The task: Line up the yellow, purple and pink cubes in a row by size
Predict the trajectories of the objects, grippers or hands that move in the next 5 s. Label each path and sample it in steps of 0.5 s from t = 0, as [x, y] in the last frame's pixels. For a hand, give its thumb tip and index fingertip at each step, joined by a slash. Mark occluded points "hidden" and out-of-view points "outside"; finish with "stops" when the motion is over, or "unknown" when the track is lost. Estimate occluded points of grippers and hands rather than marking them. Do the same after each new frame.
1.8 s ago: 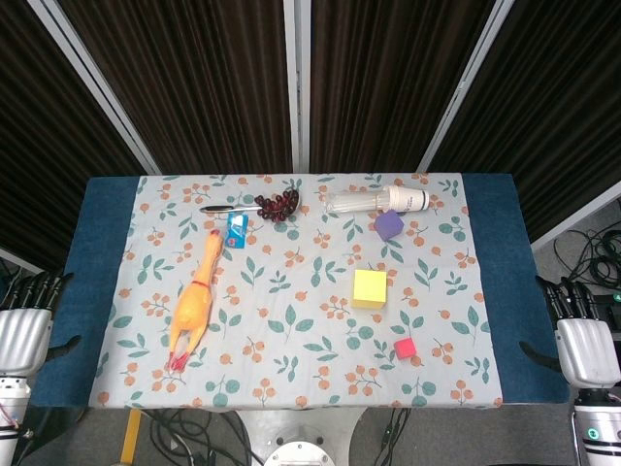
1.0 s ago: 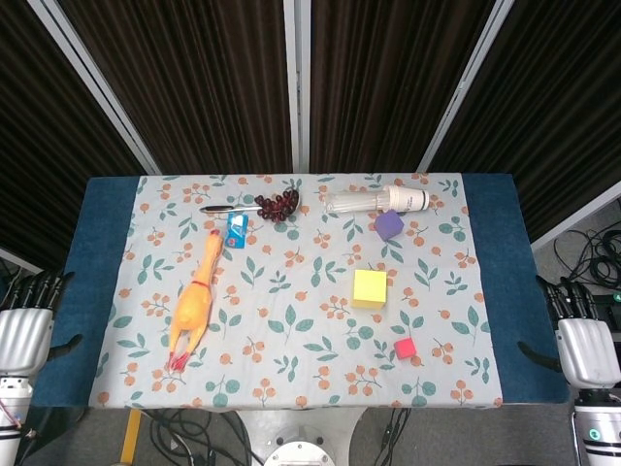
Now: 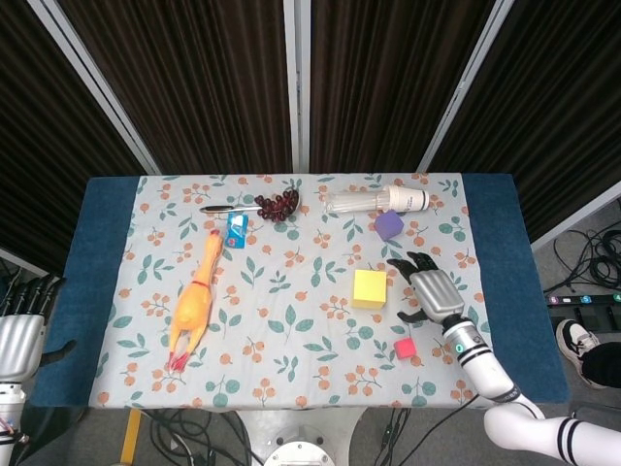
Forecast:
yellow cube: [369, 288] [369, 288] [367, 288] [335, 287] [302, 282] [292, 282] stops
left robot hand: [75, 342]/[64, 279] [74, 342]/[65, 279] [73, 343]/[64, 281] [69, 346]/[60, 284] [65, 350]/[56, 288] [65, 351]/[55, 289] [66, 350]/[56, 288] [65, 349]/[54, 287] stops
right robot hand: [398, 314]/[387, 261] [382, 311]/[373, 265] [373, 307]/[366, 267] [342, 304]/[332, 266] [310, 298]/[299, 261] [302, 300]/[290, 254] [338, 283]/[325, 228] [385, 252]/[368, 199] [391, 240]/[374, 197] [386, 240]/[369, 205] [388, 241]/[372, 208]

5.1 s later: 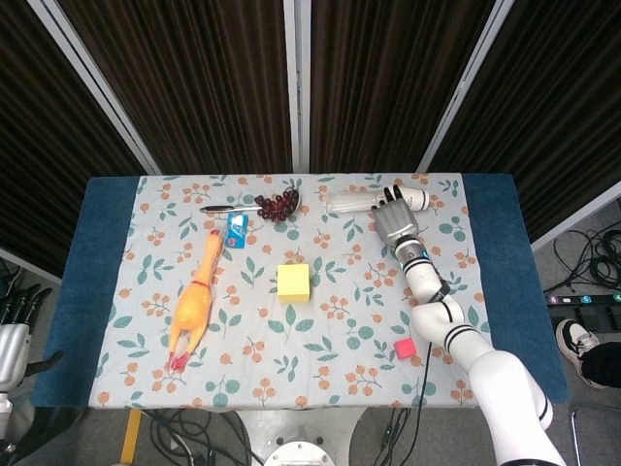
purple cube: hidden [384, 227] [368, 252] [359, 272] [341, 280] [332, 281] [328, 282] [327, 282] [327, 282] [326, 283] [322, 284]
right robot hand: [389, 241]/[373, 209] [388, 242]/[372, 209] [373, 264]/[361, 232] [364, 284]/[355, 252] [346, 291]/[336, 259] [336, 294]/[326, 261] [331, 296]/[320, 256] [346, 284]/[334, 232] [351, 277]/[340, 222] [343, 280]/[331, 226] [335, 280]/[320, 227]

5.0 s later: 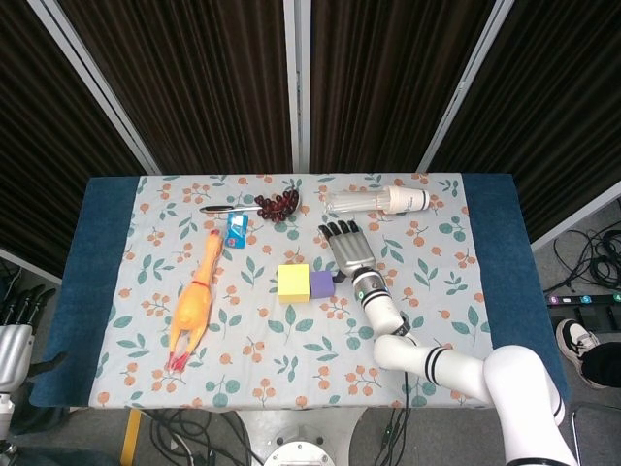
pink cube: hidden hidden [405, 349] hidden [405, 349] [405, 349] [405, 349] [403, 344] [378, 313] [350, 287] [338, 286]
right robot hand: [335, 280]/[320, 227] [333, 284]/[319, 230] [328, 286]/[312, 234] [335, 285]/[318, 233] [376, 308]/[357, 264] [405, 347]/[387, 310] [411, 361]/[396, 332] [407, 353]/[396, 332] [381, 323]/[375, 303] [353, 298]/[348, 278] [340, 296]/[336, 275]

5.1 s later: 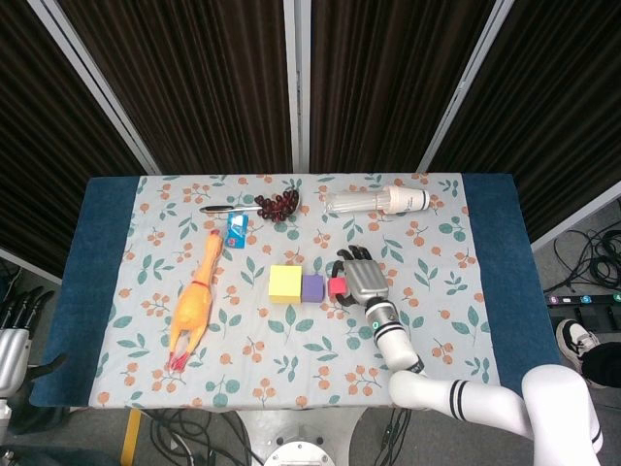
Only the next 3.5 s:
right robot hand: [338, 296]/[334, 276] [336, 297]/[331, 278] [334, 298]/[329, 278] [339, 295]/[331, 266] [349, 283]/[343, 249] [338, 289]/[330, 252] [340, 290]/[332, 252] [418, 283]/[414, 236]

